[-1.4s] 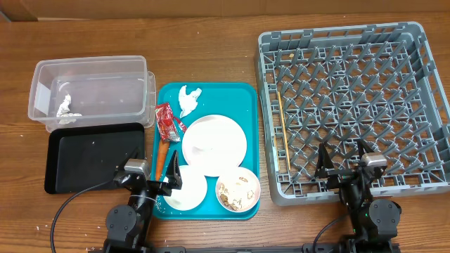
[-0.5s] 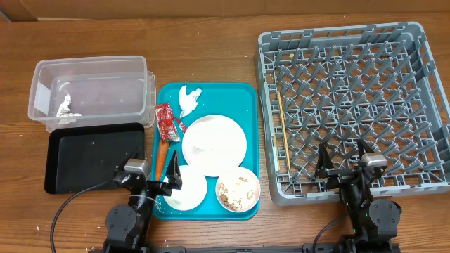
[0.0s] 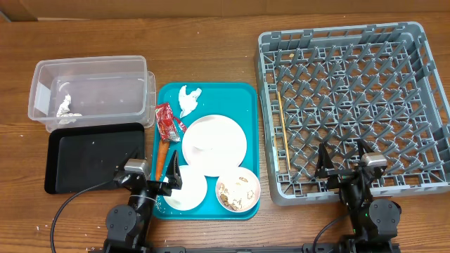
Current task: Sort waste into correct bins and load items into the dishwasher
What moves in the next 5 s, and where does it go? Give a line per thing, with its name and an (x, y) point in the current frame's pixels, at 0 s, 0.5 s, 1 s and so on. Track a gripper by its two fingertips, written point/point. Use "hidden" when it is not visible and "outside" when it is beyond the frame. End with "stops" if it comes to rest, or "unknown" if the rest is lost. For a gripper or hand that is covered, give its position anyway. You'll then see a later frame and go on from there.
robot's left gripper: (140, 148)/(175, 151) (140, 148)/(175, 151) (140, 148)/(175, 151) (140, 148)/(175, 151) (140, 148)/(175, 151) (140, 148)/(175, 151) (144, 148)/(178, 152) (139, 142)/(174, 147) (128, 119)/(169, 118) (164, 114)/(191, 111) (190, 139)/(208, 141)
robot's right gripper: (320, 146)/(357, 140) (320, 146)/(357, 140) (320, 146)/(357, 140) (320, 146)/(357, 140) (320, 146)/(357, 140) (320, 146)/(357, 140) (320, 146)/(357, 140) (314, 148)/(350, 135) (320, 128)/(356, 120) (306, 107)/(338, 108) (302, 111)/(334, 113)

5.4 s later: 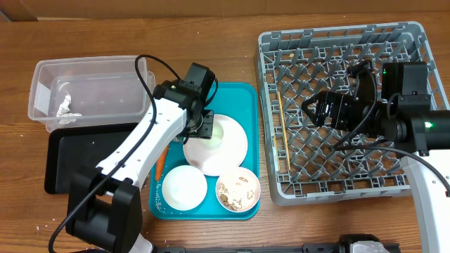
white cup: (210, 135) (210, 135) (231, 121) (252, 107) (254, 102) (255, 105) (265, 99) (295, 95) (378, 106) (374, 120) (371, 135)
robot's left gripper: (189, 131)/(206, 132) (199, 136)/(200, 136) (223, 110)/(224, 110) (252, 106)/(252, 106) (250, 99)/(250, 99) (252, 105)/(252, 105) (254, 100)/(254, 100) (221, 93)/(231, 91) (205, 98)/(218, 94) (196, 103)/(212, 100) (192, 129)/(214, 129)
robot's right gripper: (302, 112)/(333, 114) (302, 112)/(333, 114) (299, 109)/(329, 111) (260, 122)/(279, 106) (245, 139)/(258, 112) (250, 125)/(259, 99) (253, 128)/(259, 108) (297, 108)/(317, 104) (366, 123)/(386, 136) (350, 122)/(381, 143) (327, 101)/(363, 112)

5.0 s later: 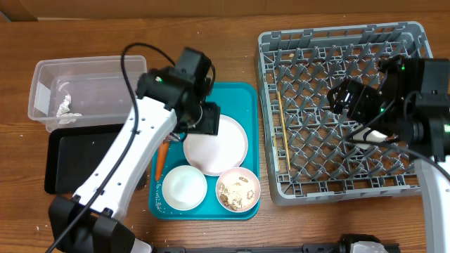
pink bowl: (238, 189) (238, 189) (238, 189) (238, 189) (239, 188) (238, 179) (237, 156) (165, 124) (133, 137) (117, 148) (100, 156)
rice and peanut scraps: (236, 192) (236, 192) (236, 192) (237, 191) (238, 191) (238, 181) (236, 158) (166, 127) (133, 139) (118, 150) (102, 158)
robot's left gripper: (192, 129)/(214, 129) (181, 138)/(203, 136) (210, 146)/(230, 150) (226, 155)/(254, 174) (227, 163)/(243, 174) (230, 172)/(230, 172) (223, 152)/(224, 152) (140, 127)/(140, 127) (126, 156)/(126, 156) (116, 164)/(116, 164) (110, 175)/(110, 175)
robot's right gripper: (327, 101)/(363, 112) (323, 106)/(358, 117) (318, 109)/(351, 118) stops

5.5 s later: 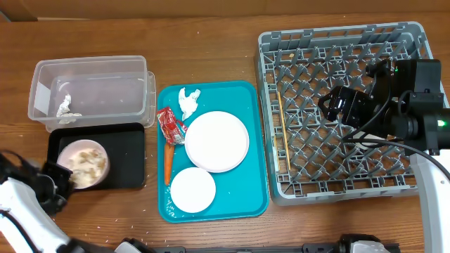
pink bowl: (83, 164) (92, 160) hidden hidden (84, 129) (88, 128) (98, 128) (144, 120) (199, 109) (229, 101) (243, 93)
red foil wrapper: (170, 125) (170, 125) (170, 125) (171, 125) (172, 126) (172, 126) (172, 126) (183, 127) (196, 129) (202, 130) (204, 130)
rice and peanut scraps: (86, 166) (96, 165) (108, 165) (119, 163) (127, 158) stops
black tray: (96, 158) (96, 158) (96, 158) (96, 158) (96, 158) (96, 158) (96, 158) (101, 157) (108, 156) stops
robot's left gripper: (74, 185)/(74, 185) (68, 173)/(68, 172) (72, 164)/(72, 164) (69, 147)/(69, 147) (76, 128)/(76, 128) (83, 121)/(83, 121) (87, 120)/(87, 120) (142, 117)/(142, 117) (186, 104)/(186, 104) (218, 101)/(218, 101) (224, 89)/(224, 89)
robot's right gripper: (318, 109)/(352, 117) (318, 109)/(352, 117) (318, 109)/(352, 118) (318, 108)/(352, 117) (318, 108)/(352, 117) (319, 106)/(352, 115) (319, 106)/(352, 116) (316, 105)/(349, 114) (306, 106)/(338, 113) (260, 128)/(285, 125) (270, 121)/(271, 121)

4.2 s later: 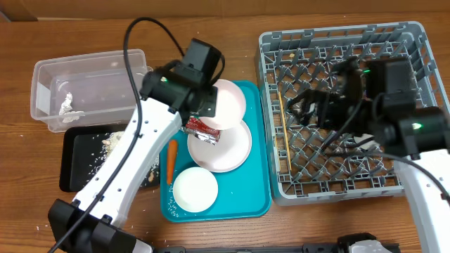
pink bowl: (221, 105) (235, 98) (248, 91) (257, 98) (264, 109) (295, 86) (364, 46) (360, 61) (338, 70) (326, 82) hidden
robot's left gripper: (199, 102)/(199, 102) (220, 98)/(220, 98) (224, 87)/(224, 87) (222, 92)/(222, 92) (241, 108)/(241, 108) (211, 96)/(252, 107) (161, 79)/(213, 92) (154, 88)/(206, 101) stops
robot's right gripper: (286, 113)/(318, 115) (261, 129)/(277, 128) (274, 117)/(274, 117) (275, 105)/(302, 103) (278, 107)/(283, 106) (326, 89)/(326, 89) (383, 67)/(383, 68) (375, 74)/(375, 74) (337, 76)/(344, 75) (314, 90)/(341, 82) (255, 100)/(280, 97)

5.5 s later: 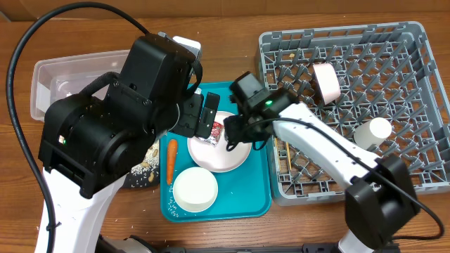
pink bowl: (326, 83) (326, 83) (326, 83) (326, 83) (324, 84) (321, 85) (317, 87) stops
large pale pink plate: (219, 142) (219, 142) (221, 141) (219, 141) (214, 141) (212, 139) (210, 136) (249, 104) (299, 65) (357, 33) (427, 30)
red foil wrapper: (205, 130) (205, 130) (206, 129) (205, 131) (200, 135) (196, 135) (192, 134) (188, 133) (184, 130) stops
robot's right gripper: (228, 140)/(247, 135) (230, 130)/(248, 124) (245, 134)/(246, 133) (229, 121)/(251, 113) (234, 129)/(234, 128) (238, 123)/(239, 123) (240, 124)/(240, 124) (249, 118)/(249, 118) (300, 78)/(300, 78) (386, 55)/(386, 55) (435, 60)/(435, 60)

